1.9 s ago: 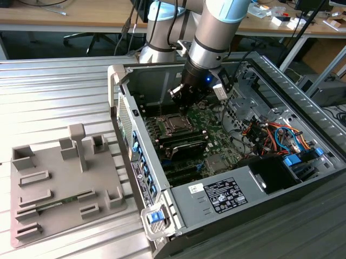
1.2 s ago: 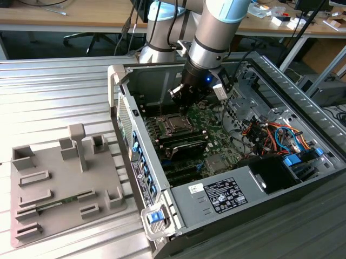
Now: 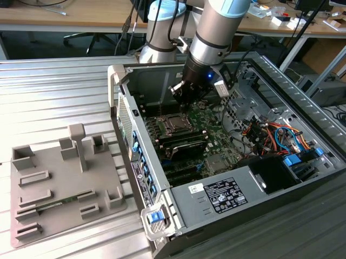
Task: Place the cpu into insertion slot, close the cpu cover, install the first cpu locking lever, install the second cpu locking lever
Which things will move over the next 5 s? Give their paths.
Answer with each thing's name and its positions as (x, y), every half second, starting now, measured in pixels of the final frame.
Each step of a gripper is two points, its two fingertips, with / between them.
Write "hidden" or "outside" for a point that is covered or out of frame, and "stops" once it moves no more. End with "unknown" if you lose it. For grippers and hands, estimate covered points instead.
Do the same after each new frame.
gripper: (185, 108)/(185, 108) (185, 108)/(185, 108) (185, 108)/(185, 108) (185, 107)/(185, 107) (186, 106)/(185, 106) (186, 105)/(185, 106) (185, 105)/(185, 106) (184, 106)/(183, 106) (182, 106)/(181, 106) (179, 107)/(179, 107) (178, 107)/(178, 107)

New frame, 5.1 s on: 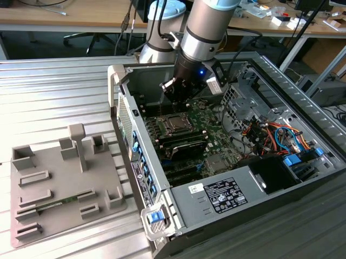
gripper: (178, 107)/(177, 107) (176, 107)/(176, 107) (174, 107)/(174, 107) (173, 108)/(173, 108) (171, 108)/(171, 108) (171, 108)/(170, 108) (170, 108)/(169, 108) (168, 108)/(168, 109) (167, 109)/(167, 109) stops

